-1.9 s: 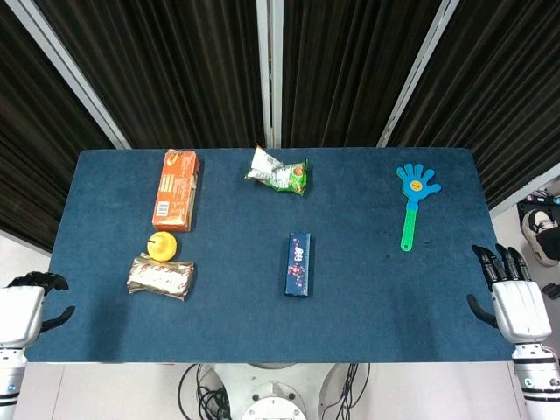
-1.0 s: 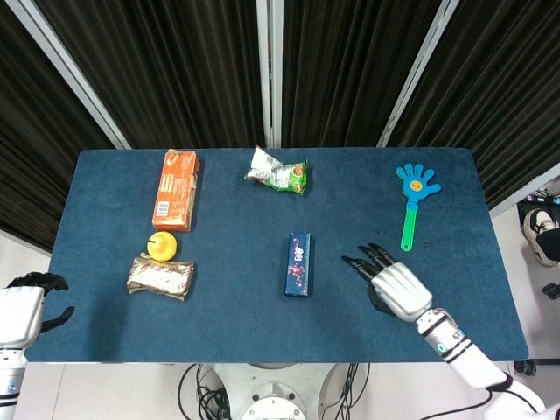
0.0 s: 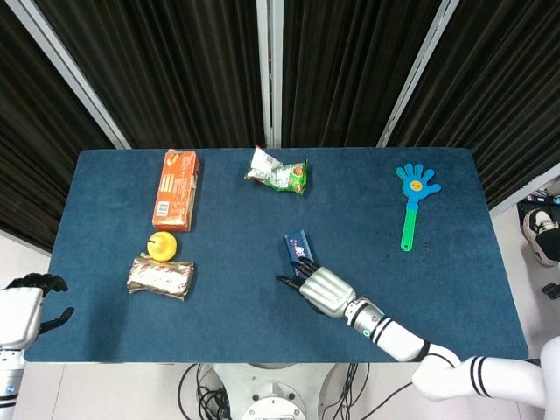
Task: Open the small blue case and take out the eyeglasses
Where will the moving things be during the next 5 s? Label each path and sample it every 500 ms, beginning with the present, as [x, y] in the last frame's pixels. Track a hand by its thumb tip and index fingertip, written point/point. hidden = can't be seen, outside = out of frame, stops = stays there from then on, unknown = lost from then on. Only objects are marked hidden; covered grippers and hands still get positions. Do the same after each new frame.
small blue glasses case: [303, 261] [308, 260] [308, 260] [305, 259] [303, 258] [304, 258] [304, 258] [304, 257] [300, 249] [298, 244] [298, 244]
right robot hand: [306, 297]/[277, 277] [347, 288]/[321, 261] [329, 289]/[304, 239] [320, 278]/[296, 234] [314, 271]/[293, 235] [314, 268]/[295, 242] [312, 267]/[295, 243] [311, 260]/[295, 239] [305, 237]/[288, 212] [310, 235]/[292, 208] [329, 257]/[309, 232]

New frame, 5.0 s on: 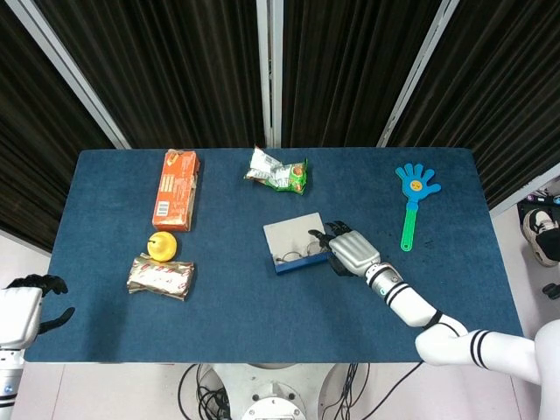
small blue glasses case: [298, 244] [308, 256] [305, 273] [305, 273] [333, 293] [338, 299] [337, 297] [331, 280] [318, 256] [312, 247] [313, 247]
thin-rimmed eyeglasses: [303, 254] [303, 264] hidden hidden [321, 283] [326, 285] [326, 283] [321, 267] [311, 247] [316, 261] [322, 274]
right robot hand: [329, 257]/[309, 232] [328, 290]/[301, 267] [288, 287]/[260, 266] [273, 272]/[248, 253] [327, 265]/[304, 241] [329, 279]/[308, 259] [327, 279]/[313, 266] [321, 263]/[311, 253] [311, 241]/[302, 228] [308, 235]/[301, 221] [317, 253]/[305, 232]

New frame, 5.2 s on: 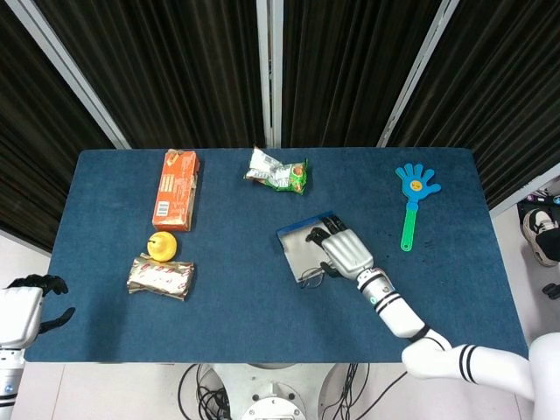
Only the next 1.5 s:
thin-rimmed eyeglasses: [322, 274] [322, 274] [317, 277] [311, 283]
right robot hand: [321, 264]/[307, 240] [324, 273]/[315, 261] [319, 275]/[315, 269] [312, 280]/[308, 276]

